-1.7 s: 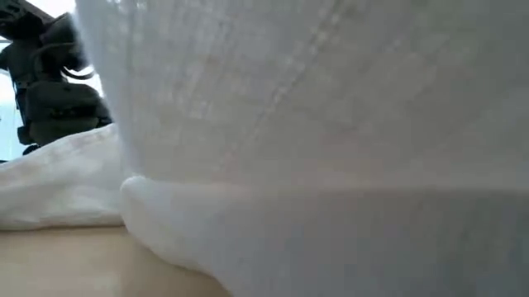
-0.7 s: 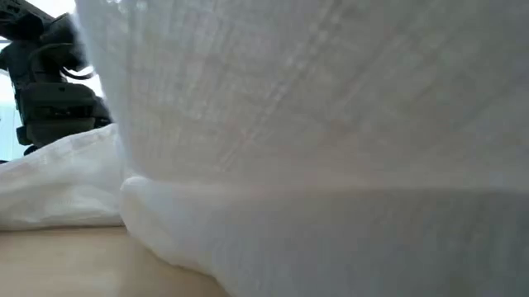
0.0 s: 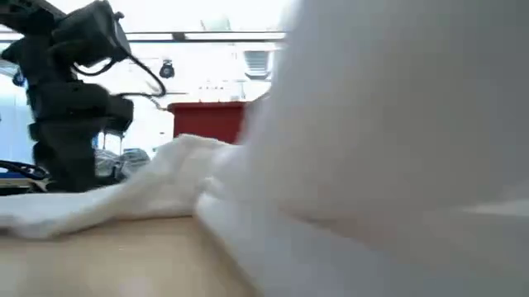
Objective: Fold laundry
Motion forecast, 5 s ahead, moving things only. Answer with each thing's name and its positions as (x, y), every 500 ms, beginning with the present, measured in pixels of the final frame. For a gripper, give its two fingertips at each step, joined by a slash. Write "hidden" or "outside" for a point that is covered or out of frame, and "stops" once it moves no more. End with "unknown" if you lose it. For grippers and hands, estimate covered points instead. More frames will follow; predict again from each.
white cloth garment: (355, 165) (350, 179) (344, 192) (339, 206) (339, 205) (352, 179) (364, 161) (356, 176) (350, 190) (344, 200) (335, 203)
left gripper: (79, 198)/(98, 193) (116, 163)/(134, 174) (153, 129)/(170, 156) (190, 94)/(207, 137) (146, 107)/(169, 150) (199, 50)/(215, 110) (258, 2)/(264, 73) (241, 10)/(248, 81) (184, 75)/(200, 125) (91, 178)/(119, 189) (54, 198)/(72, 196)
right gripper: outside outside outside (350, 137)/(364, 177) (333, 176)/(347, 174) (352, 91)/(365, 89) (372, 22)/(384, 19) (360, 59)/(370, 56) (333, 118)/(343, 114) (285, 191)/(297, 187) (269, 154)/(282, 153)

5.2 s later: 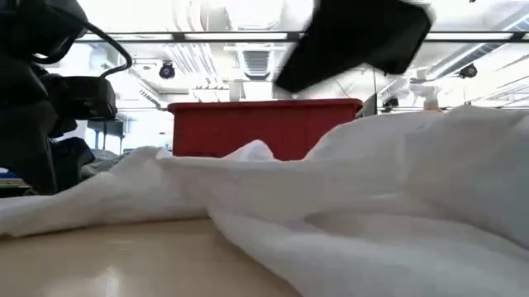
white cloth garment: (331, 200) (331, 200) (331, 200) (331, 201) (336, 197) (343, 183) (343, 167) (343, 191) (346, 183) (345, 182) (341, 186)
left gripper: (51, 200)/(61, 196) (51, 200)/(61, 196) (51, 200)/(61, 196) (55, 200)/(64, 196) (57, 200)/(65, 196) (58, 200)/(66, 196) (58, 200)/(66, 196) (60, 200)/(69, 196) stops

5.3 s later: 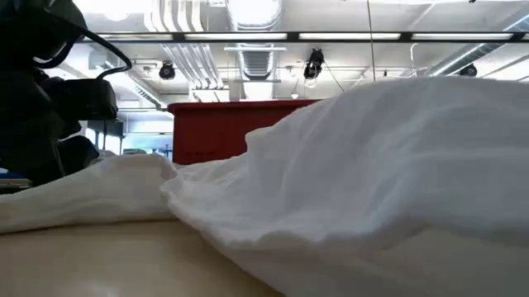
white cloth garment: (339, 188) (326, 202) (326, 202) (326, 202) (326, 202) (326, 202) (329, 203) (332, 205) (335, 206) (338, 206) (352, 205)
left gripper: (64, 199)/(73, 196) (66, 199)/(74, 196) (68, 199)/(76, 196) (108, 129)/(117, 150) (156, 81)/(162, 118) (231, 121)/(221, 145) (247, 146)/(234, 161) (247, 167)/(234, 174) (245, 173)/(231, 178) (217, 141)/(203, 157) (160, 185)/(149, 187)
right gripper: outside outside outside outside (337, 36)/(371, 73) (319, 116)/(339, 132) (315, 146)/(330, 154) (315, 163)/(327, 167) (315, 177)/(325, 177) (320, 179)/(330, 179) (336, 180)/(346, 180)

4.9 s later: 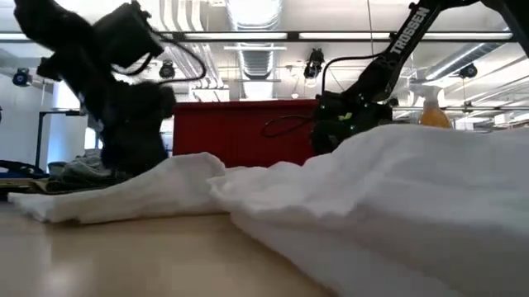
white cloth garment: (351, 205) (354, 205) (355, 205) (359, 206) (361, 206) (360, 204) (360, 203) (360, 201) (357, 202) (355, 203) (352, 215)
right gripper: (332, 181)/(342, 181) (349, 172)/(359, 173) (362, 171)/(371, 172) (380, 182)/(390, 182) (399, 174)/(409, 174) (420, 171)/(430, 171) (447, 176)/(457, 176) (474, 181)/(484, 181) (484, 185)/(494, 184) (493, 188)/(504, 186) outside

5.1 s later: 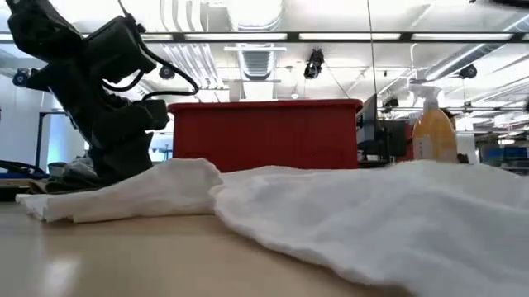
white cloth garment: (351, 218) (348, 219) (344, 219) (341, 220) (339, 222) (337, 223) (336, 223) (336, 223) (336, 223) (337, 222) (340, 219)
left gripper: (155, 191)/(148, 190) (187, 149)/(176, 157) (218, 108)/(204, 124) (256, 129)/(234, 139) (296, 166)/(265, 167) (331, 179)/(293, 179) (360, 100)/(315, 125) (424, 12)/(355, 78) (423, 15)/(354, 80) (421, 18)/(353, 81) (418, 24)/(352, 84)

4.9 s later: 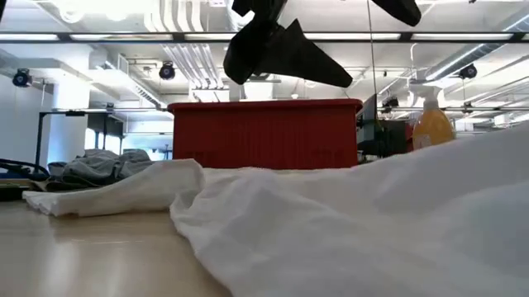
white cloth garment: (341, 218) (337, 222) (337, 222) (337, 222) (337, 222) (336, 222) (332, 223) (333, 222) (334, 221) (332, 226) (332, 226)
left gripper: (417, 23)/(351, 83) (422, 26)/(355, 88) (422, 23)/(349, 101) (439, 0)/(368, 58) (441, 0)/(366, 51) (431, 0)/(358, 61) (421, 0)/(350, 70) (421, 0)/(350, 71) (420, 0)/(349, 73) (425, 8)/(356, 79) (437, 27)/(374, 96)

